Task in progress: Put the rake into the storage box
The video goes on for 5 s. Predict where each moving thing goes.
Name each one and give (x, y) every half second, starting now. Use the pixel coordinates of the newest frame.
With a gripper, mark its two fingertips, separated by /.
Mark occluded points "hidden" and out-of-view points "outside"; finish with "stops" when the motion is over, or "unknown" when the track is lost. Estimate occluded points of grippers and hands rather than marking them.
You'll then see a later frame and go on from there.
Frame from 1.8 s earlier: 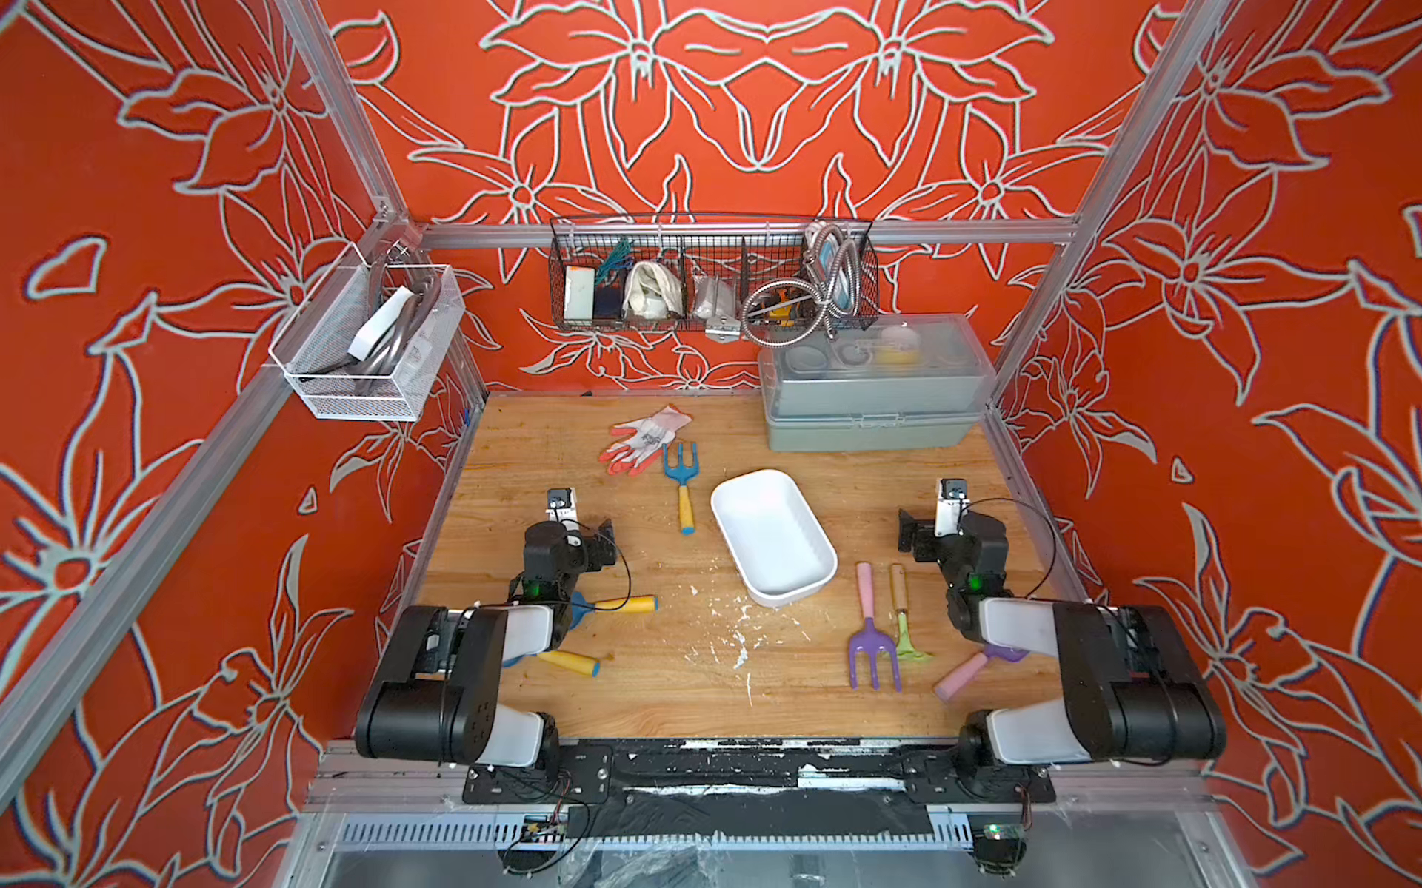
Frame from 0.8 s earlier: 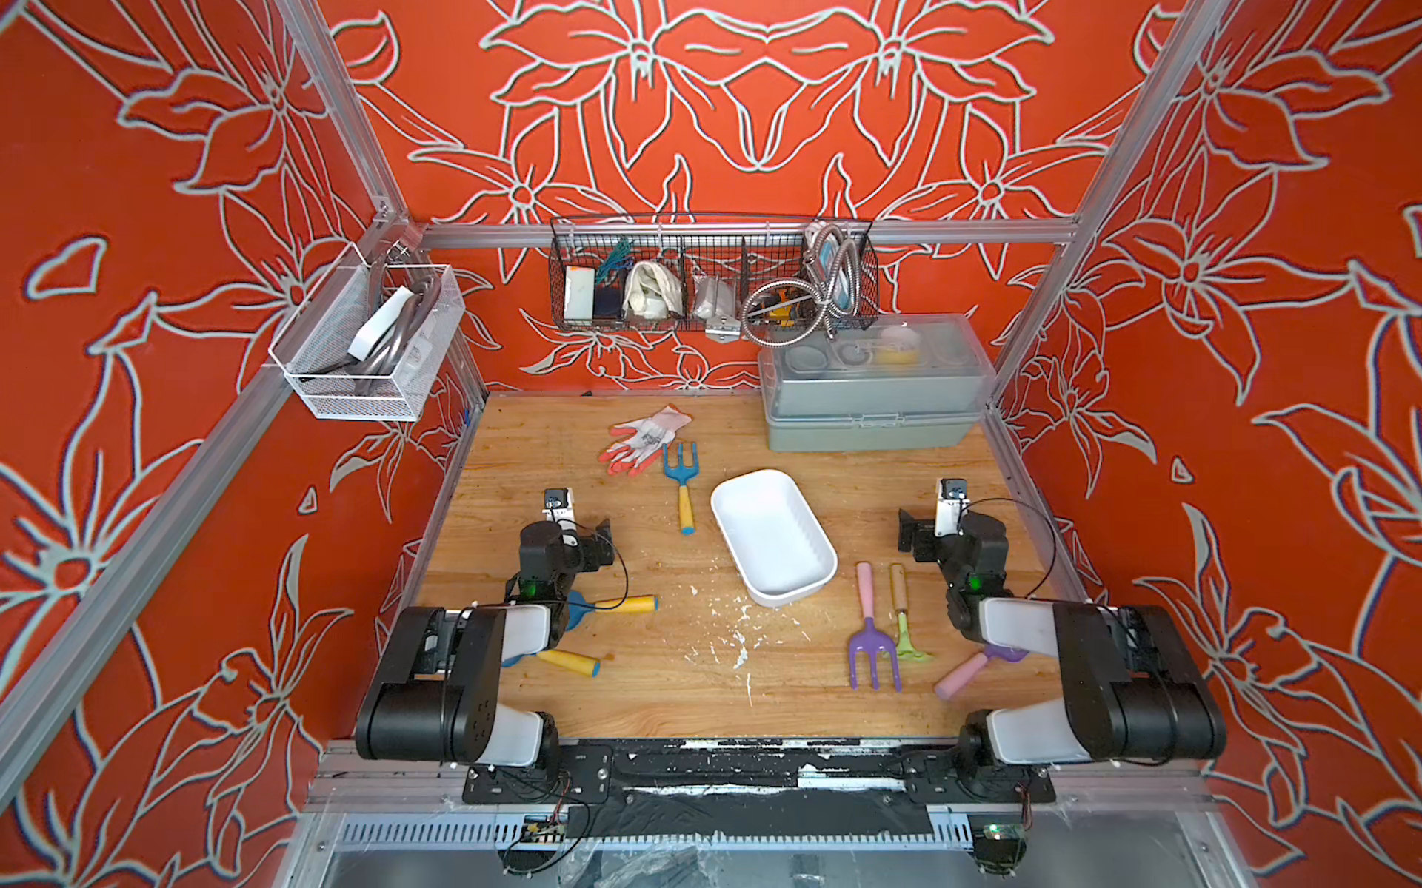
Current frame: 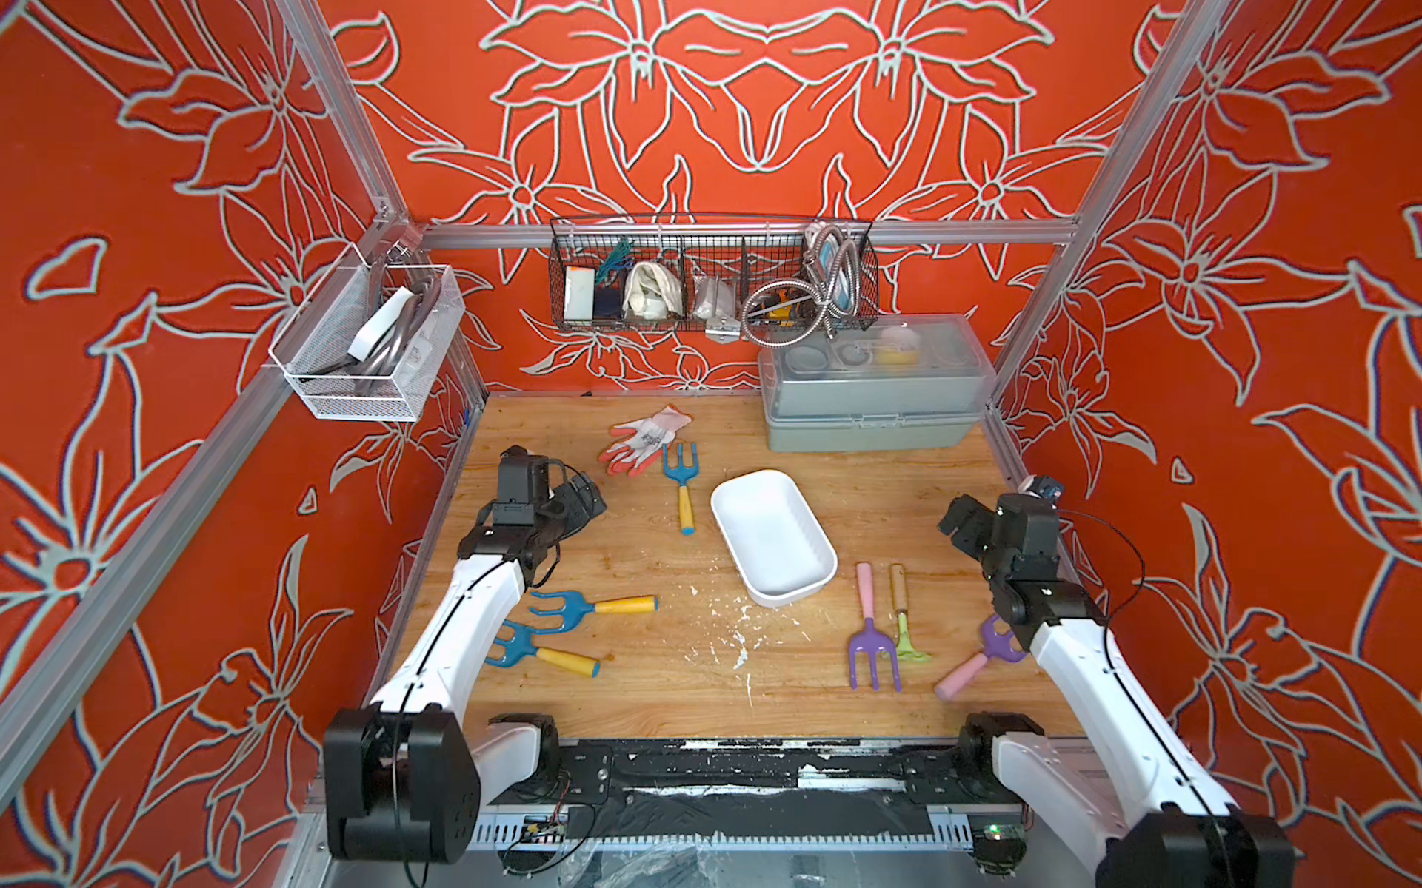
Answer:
purple fork with pink handle: (869, 630) (869, 630) (869, 630) (869, 630) (869, 630) (870, 617) (855, 568) (807, 533) (782, 534) (771, 542) (767, 544)
robot's left gripper: (549, 515)/(595, 488) (599, 568)/(623, 539) (629, 614)/(653, 589) (641, 601)/(671, 574) (642, 602)/(672, 574) (641, 602)/(670, 574) (642, 599)/(670, 571) (631, 596)/(658, 567) stops
robot's right gripper: (958, 502)/(1009, 535) (906, 529)/(930, 544) (866, 598)/(890, 607) (864, 607)/(885, 612) (859, 608)/(873, 611) (859, 598)/(868, 600) (857, 545)/(866, 545) (780, 501)/(788, 500) (759, 520)/(767, 519) (754, 515)/(772, 510) (798, 505)/(817, 501)

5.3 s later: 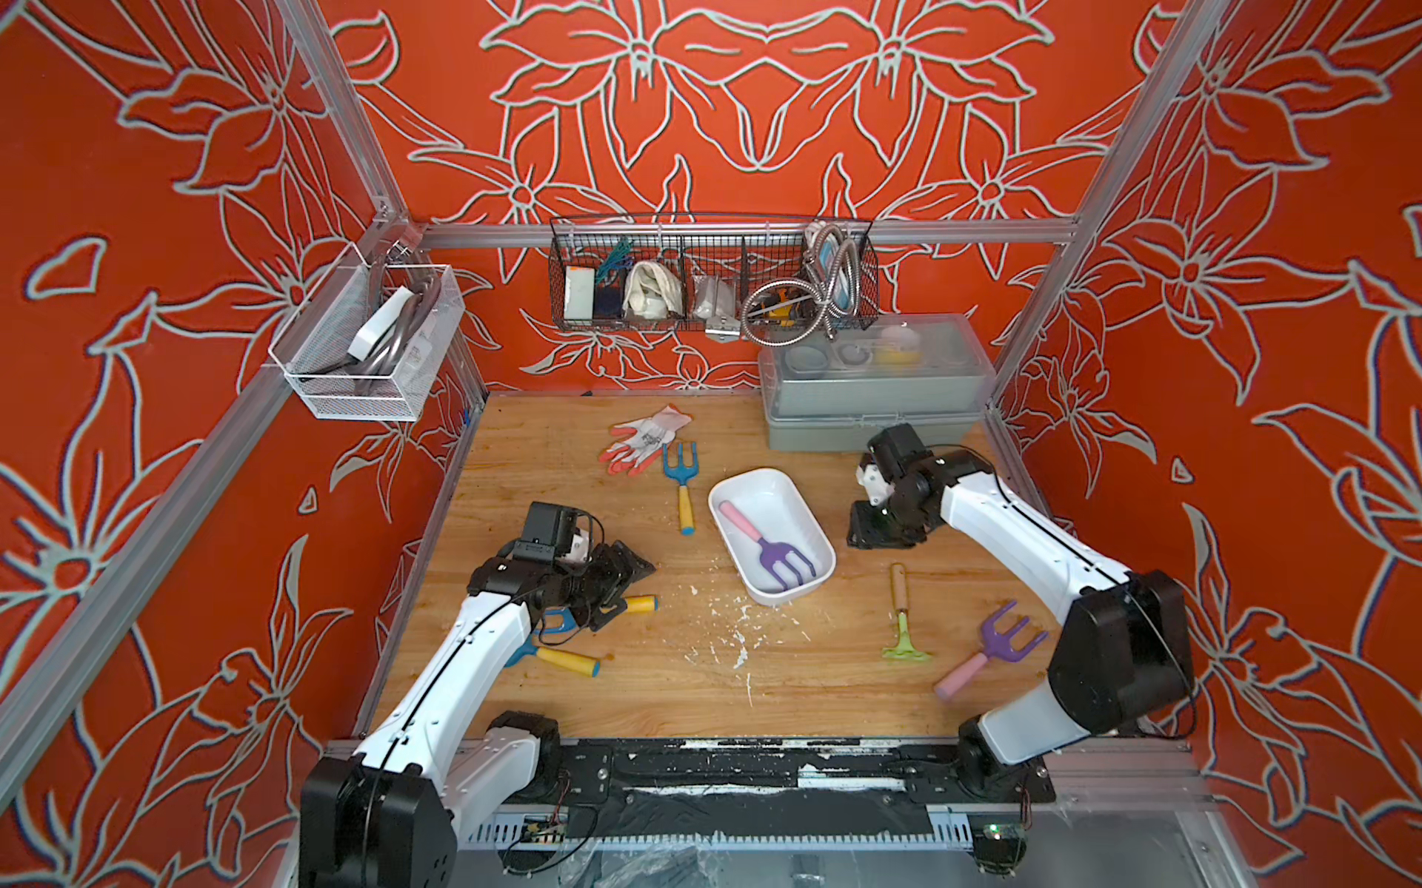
green rake with wooden handle: (902, 615) (902, 615) (902, 615) (900, 603) (877, 564) (821, 517) (784, 523) (772, 548) (767, 546) (767, 546) (751, 546)
robot's left gripper: (628, 602)/(653, 570) (642, 601)/(668, 571) (643, 601)/(669, 571) (644, 599)/(670, 568) (667, 545)/(689, 513) (668, 553)/(689, 520) (660, 568)/(680, 534) (657, 570)/(678, 535) (648, 582)/(668, 547) (643, 594)/(665, 558) (643, 597)/(664, 561)
robot's right gripper: (851, 542)/(873, 542) (882, 578)/(909, 581) (884, 593)/(908, 596) (890, 595)/(902, 596) (885, 539)/(897, 540) (809, 497)/(820, 496) (765, 502)/(776, 500) (759, 509)/(778, 503) (781, 511)/(801, 505) (812, 543)/(838, 542) (792, 554)/(814, 555)

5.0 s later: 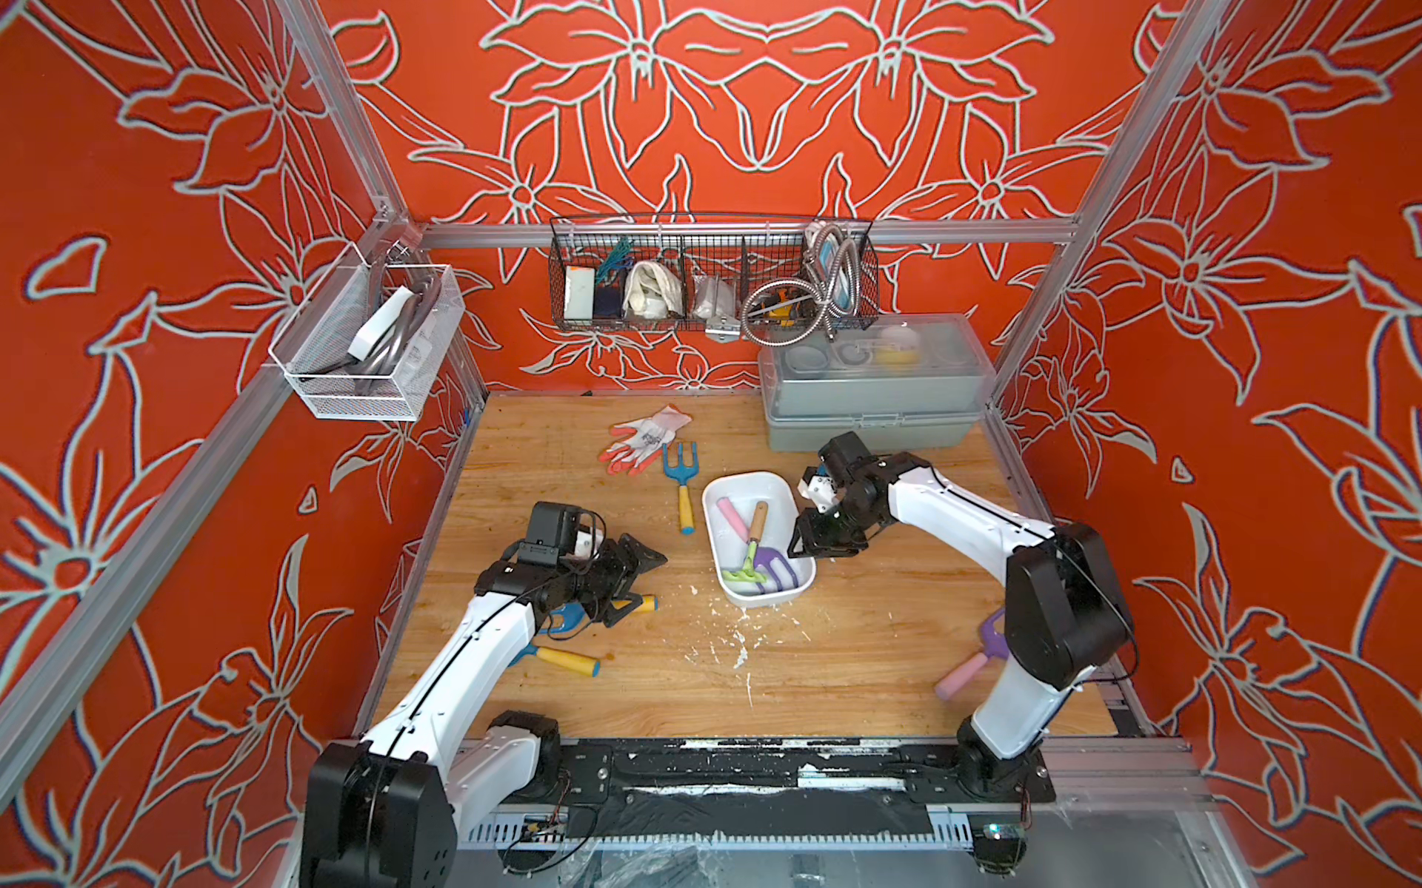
purple rake with pink handle: (991, 650) (991, 650) (991, 650) (991, 650) (984, 646) (980, 639) (933, 584) (886, 528) (807, 504) (784, 518) (771, 531)
robot's right gripper: (792, 554)/(814, 555) (848, 551)/(872, 557) (935, 598)/(964, 618) (949, 627)/(977, 654) (941, 650)/(968, 677) (942, 650)/(959, 666) (936, 626)/(944, 633) (896, 554)/(905, 558) (809, 527)/(817, 527) (784, 547)/(792, 546) (772, 536)/(788, 534)

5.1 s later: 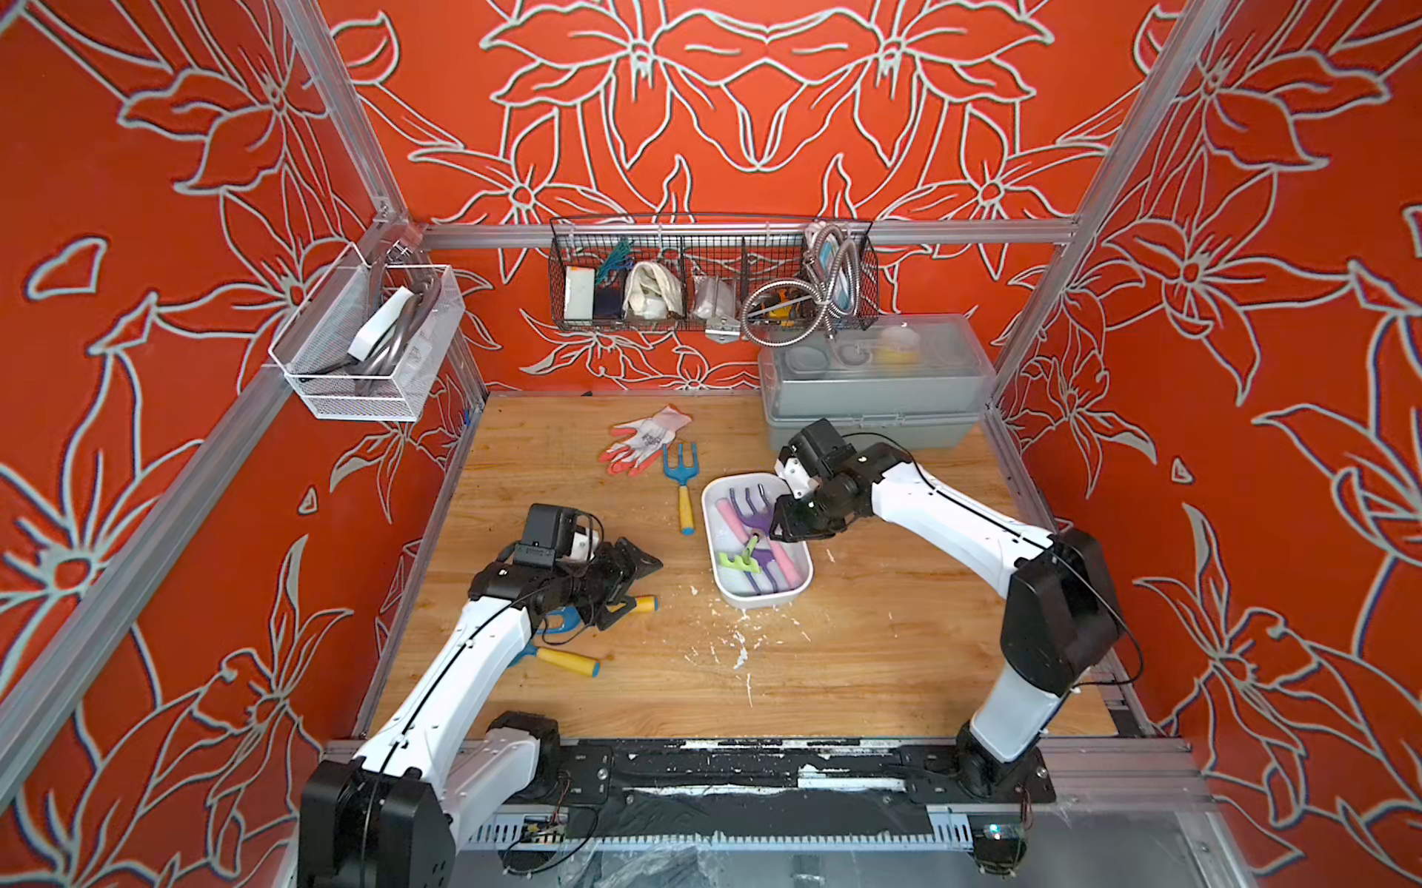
blue rake with yellow handle: (682, 486) (682, 486) (682, 486) (682, 486) (682, 487) (680, 489) (678, 491) (680, 510) (701, 526) (760, 531) (774, 533)
robot's left gripper: (637, 599)/(660, 565) (630, 595)/(654, 562) (595, 603)/(624, 574) (624, 538)/(659, 522) (668, 512)/(698, 505) (669, 519)/(694, 515) (675, 525)/(685, 524) (668, 543)/(678, 541) (704, 570)/(715, 567) (765, 573)/(776, 569) (777, 566)/(793, 560)
robot's right gripper: (773, 535)/(791, 533) (783, 517)/(799, 515) (795, 537)/(810, 534) (800, 546)/(819, 542) (806, 545)/(826, 541) (803, 548)/(822, 544) (804, 546)/(823, 542) (823, 561)/(842, 556) (843, 580)/(863, 576) (860, 589)/(880, 585) (869, 594)/(892, 589)

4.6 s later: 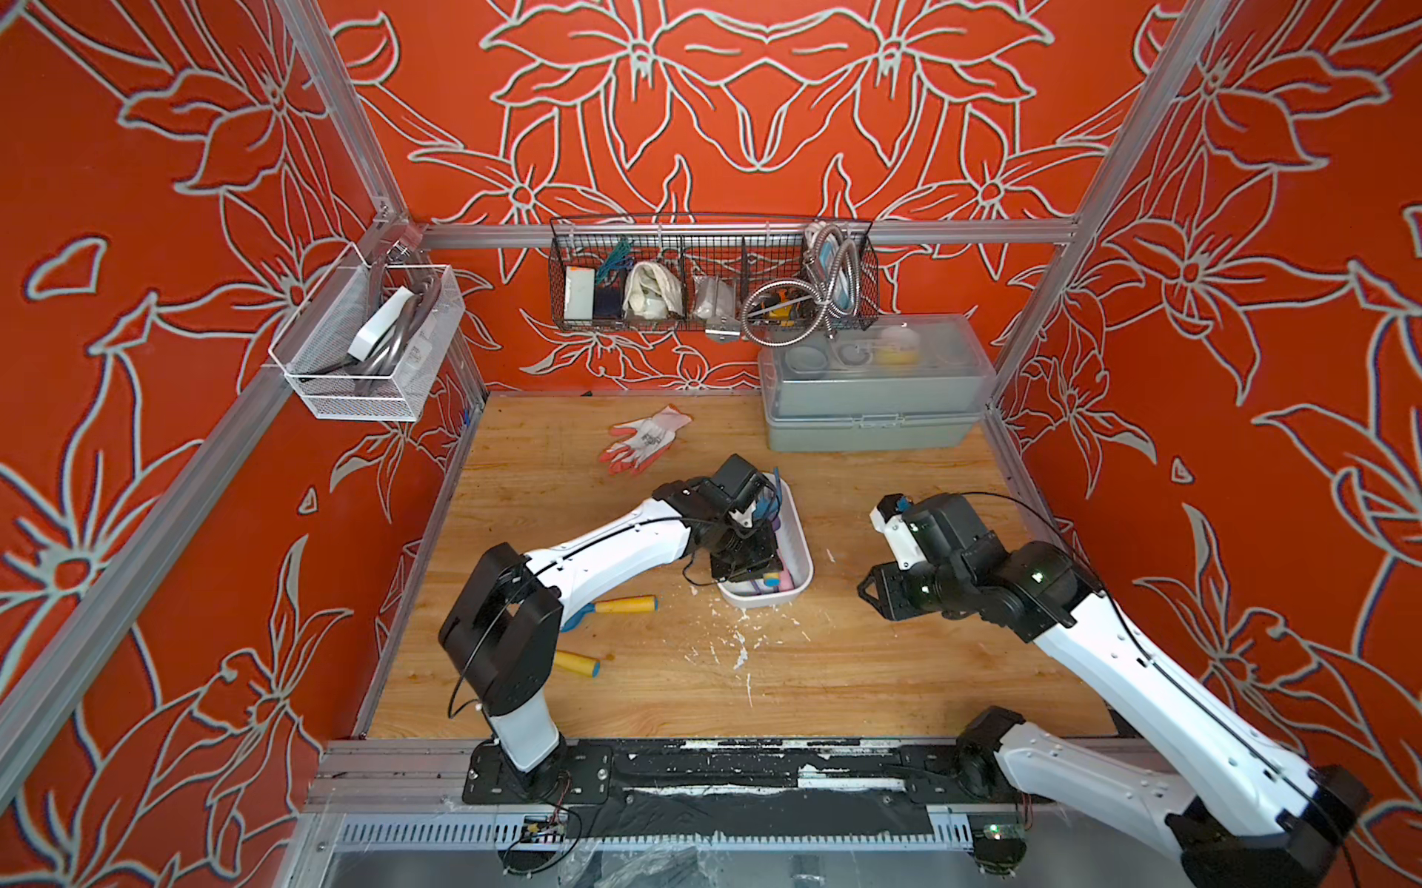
blue fork with yellow handle: (591, 608) (591, 608) (591, 608) (591, 608) (591, 608) (591, 608) (591, 608) (595, 602) (609, 597) (654, 547) (740, 519)
robot's left gripper: (770, 571)/(781, 568) (777, 563)/(794, 557) (769, 539)/(787, 534) (679, 550)/(703, 542) (604, 602)/(636, 584) (542, 626)/(593, 589) (551, 665)/(591, 633) (547, 684)/(589, 648) (550, 681)/(591, 646) (577, 649)/(613, 618) (632, 597)/(663, 573)
robot's right gripper: (862, 591)/(883, 586) (869, 595)/(892, 590) (866, 595)/(889, 590) (821, 576)/(841, 571) (724, 572)/(743, 557) (652, 602)/(666, 581) (632, 615)/(645, 594) (634, 618)/(643, 603) (644, 619)/(650, 609) (682, 573)/(690, 564) (771, 554)/(781, 548)

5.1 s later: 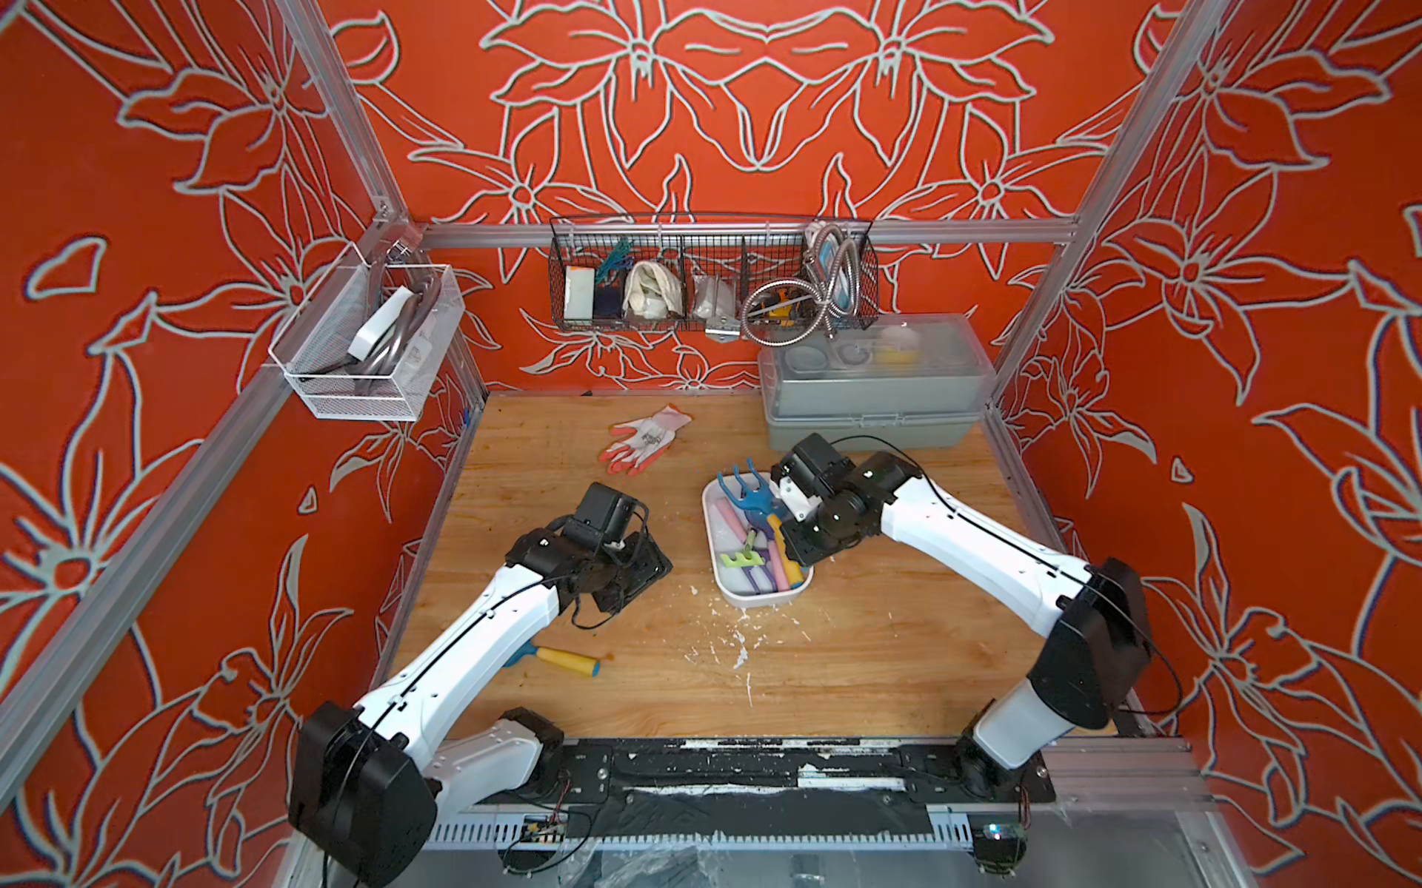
blue fork with yellow handle: (767, 515) (763, 523) (755, 535) stops
blue rake with yellow handle: (536, 650) (536, 650) (536, 650) (536, 650) (536, 650) (536, 650) (545, 632) (555, 619) (586, 586) (650, 555) (729, 528)
robot's left gripper: (640, 588)/(670, 565) (634, 607)/(663, 584) (619, 625)/(650, 599) (607, 632)/(633, 607) (584, 664)/(605, 633) (576, 675)/(594, 643) (579, 666)/(594, 642) (591, 654)/(598, 643) (618, 623)/(626, 613) (671, 596)/(680, 589) (735, 579)/(745, 574)
robot's right gripper: (791, 555)/(802, 549) (789, 560)/(800, 557) (774, 567)/(795, 562) (789, 531)/(811, 526) (779, 538)/(803, 530) (779, 551)/(801, 542) (779, 551)/(801, 543) (783, 556)/(804, 548) (800, 561)/(821, 553) (821, 563)/(843, 557) (835, 570)/(858, 565)

